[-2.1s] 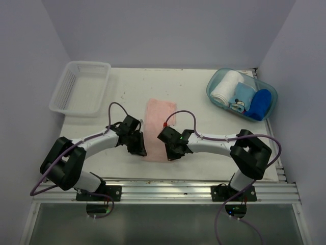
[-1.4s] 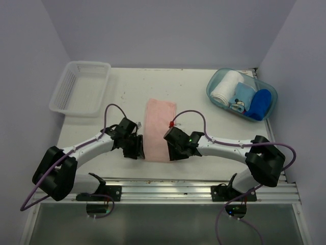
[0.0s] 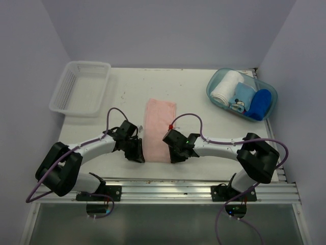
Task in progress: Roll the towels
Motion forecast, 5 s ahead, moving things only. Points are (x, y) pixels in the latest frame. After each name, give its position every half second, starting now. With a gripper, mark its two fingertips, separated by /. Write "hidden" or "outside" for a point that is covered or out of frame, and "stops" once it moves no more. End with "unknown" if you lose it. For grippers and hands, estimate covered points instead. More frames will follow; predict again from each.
pink towel: (159, 131) (159, 131) (159, 129) (159, 128) (160, 125) (161, 123) (161, 122) (161, 122) (161, 121) (161, 124) (160, 130)
robot's left gripper: (142, 161)/(144, 161) (143, 161)/(143, 161) (144, 153)/(144, 153) (146, 146)/(146, 146) (146, 134)/(146, 134) (146, 133)/(146, 133) (145, 124)/(146, 124) (150, 132)/(150, 131) (151, 130)/(152, 130) (154, 140)/(154, 140) (153, 140)/(155, 140)
robot's right gripper: (172, 161)/(174, 161) (173, 161)/(173, 161) (172, 159)/(173, 159) (173, 150)/(173, 150) (174, 135)/(175, 135) (174, 131)/(175, 131) (174, 132)/(175, 132) (171, 126)/(175, 126) (172, 128)/(172, 128) (171, 127)/(171, 127) (167, 119)/(174, 118)

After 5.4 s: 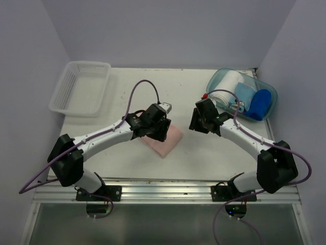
pink towel: (159, 135) (157, 133) (154, 132) (152, 130) (158, 135) (162, 137) (162, 138) (163, 139) (162, 140) (160, 140) (159, 140)
robot's left gripper: (156, 134)/(165, 138) (161, 145)/(171, 153) (161, 149)/(167, 155) (164, 149)/(164, 149) (167, 152)/(167, 152) (169, 153)/(169, 153) (169, 154)/(169, 154) (169, 154)/(169, 154) (169, 155)/(169, 155) (167, 156)/(167, 155) (166, 154)/(166, 154)
robot's right gripper: (190, 127)/(197, 129) (192, 132)/(199, 134) (192, 132)/(199, 134) (193, 130)/(200, 132) (180, 134)/(189, 137) (177, 135)/(186, 139) (181, 139)/(183, 140) (176, 135)/(187, 139) (179, 136)/(188, 141) (177, 139)/(183, 145) (175, 138)/(180, 144)

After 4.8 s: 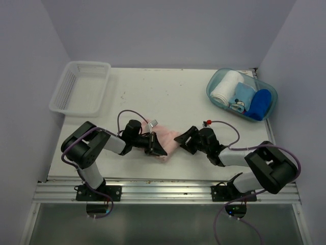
pink towel: (159, 140) (158, 140) (157, 140) (156, 141) (155, 141) stops
robot's right gripper: (175, 139)/(180, 145) (179, 139)/(184, 145) (175, 140)/(181, 146) (171, 139)/(177, 144) (168, 136)/(174, 142) (165, 136)/(171, 141) (165, 134)/(172, 140) (174, 138)/(181, 144) (168, 138)/(174, 144) (166, 137)/(172, 143) (165, 140)/(167, 142)

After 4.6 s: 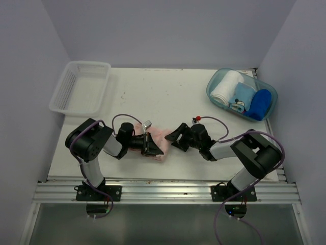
pink towel: (152, 141) (153, 142) (154, 143) (156, 144) (157, 144) (159, 145) (161, 145) (162, 144) (162, 144) (168, 141) (175, 139)
robot's left gripper: (163, 154)/(163, 153) (163, 154)/(163, 153) (160, 145)/(166, 144) (164, 145)/(165, 144) (168, 156)/(168, 156) (164, 152)/(164, 152) (167, 144)/(172, 147) (171, 148)/(180, 157) (170, 147)/(178, 155) (168, 154)/(175, 162) (172, 152)/(180, 161)
robot's right gripper: (165, 137)/(172, 143) (165, 140)/(167, 142) (171, 140)/(174, 141) (175, 143)/(177, 145) (175, 143)/(178, 145) (178, 143)/(180, 145) (178, 144)/(181, 145) (179, 144)/(181, 145) (179, 144)/(181, 145) (182, 141)/(185, 143) (193, 145)/(195, 147)

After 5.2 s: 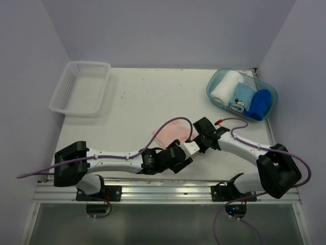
pink towel: (176, 138) (175, 138) (175, 137) (175, 137) (176, 140) (175, 144) (174, 144) (176, 143) (175, 143) (174, 145) (173, 146)
robot's left gripper: (176, 152)/(183, 162) (179, 153)/(184, 164) (180, 154)/(182, 159) (181, 152)/(182, 153) (179, 153)/(180, 153) (180, 153)/(180, 153) (174, 143)/(181, 148) (179, 149)/(187, 160) (179, 150)/(186, 159) (182, 154)/(183, 155) (175, 153)/(176, 154)
robot's right gripper: (192, 145)/(194, 147) (192, 145)/(194, 147) (192, 144)/(194, 147) (191, 141)/(196, 148) (189, 141)/(197, 149) (188, 143)/(191, 146) (189, 143)/(192, 146) (188, 143)/(191, 146) (188, 143)/(191, 145) (187, 142)/(192, 146) (183, 139)/(192, 147)

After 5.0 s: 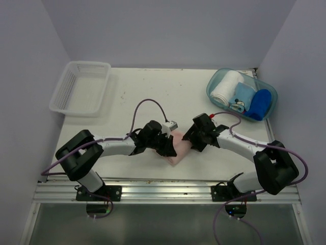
robot's left gripper: (175, 154)/(176, 154) (173, 154)/(174, 154) (172, 154)/(173, 155) (166, 151)/(171, 153) (160, 152)/(161, 152) (162, 151)/(162, 151) (159, 144)/(161, 144) (150, 128)/(158, 130) (160, 139)/(169, 147) (166, 147)/(176, 158) (165, 150)/(173, 156)
robot's right gripper: (183, 139)/(191, 147) (181, 138)/(190, 146) (178, 142)/(185, 148) (179, 143)/(183, 146) (179, 142)/(183, 145) (177, 142)/(180, 144) (177, 139)/(181, 141) (178, 140)/(183, 142) (177, 142)/(182, 144) stops

